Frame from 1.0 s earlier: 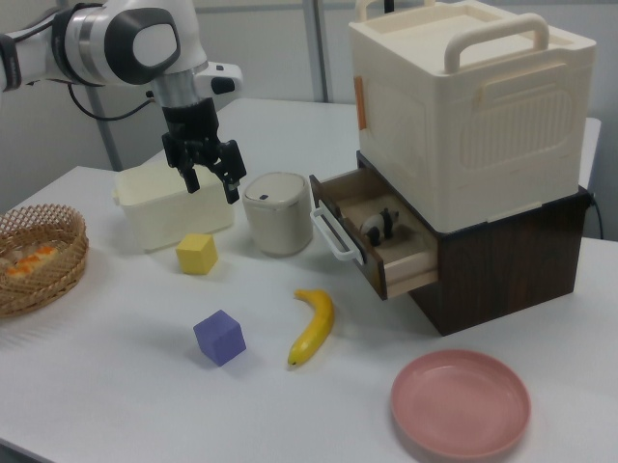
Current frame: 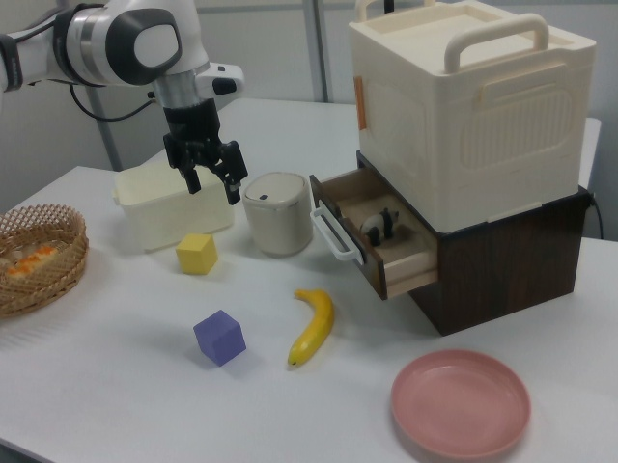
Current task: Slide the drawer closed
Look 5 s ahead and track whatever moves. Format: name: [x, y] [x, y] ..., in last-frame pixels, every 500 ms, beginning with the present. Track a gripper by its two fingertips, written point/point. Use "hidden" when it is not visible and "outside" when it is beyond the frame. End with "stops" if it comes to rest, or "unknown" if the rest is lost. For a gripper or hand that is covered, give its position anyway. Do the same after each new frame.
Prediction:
wooden drawer with white handle: [382, 228] [382, 228] [382, 228] [382, 228] [382, 228] [382, 228] [382, 228] [382, 228] [395, 223] [409, 218] [421, 214]
toy panda: [380, 226] [380, 226] [380, 226] [380, 226] [380, 226] [380, 226] [380, 226] [380, 226] [388, 222] [397, 218] hidden
gripper: [235, 202]/[199, 192] [235, 202]/[199, 192] [235, 202]/[199, 192] [235, 202]/[199, 192] [235, 202]/[199, 193] [234, 202]/[200, 193] [226, 208]/[209, 196] [254, 228]/[248, 218] [305, 243]/[301, 234] [344, 233]/[339, 225] [373, 218]/[367, 210]

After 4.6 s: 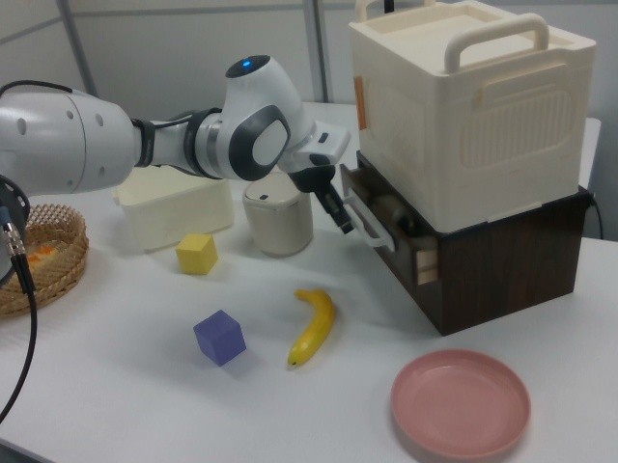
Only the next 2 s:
wooden drawer with white handle: [411, 217] [423, 213] [432, 210] stops
gripper: [350, 231]/[345, 223] [375, 217]/[370, 210] [369, 199]/[363, 191] [266, 198]/[238, 186] [227, 193]/[187, 183]

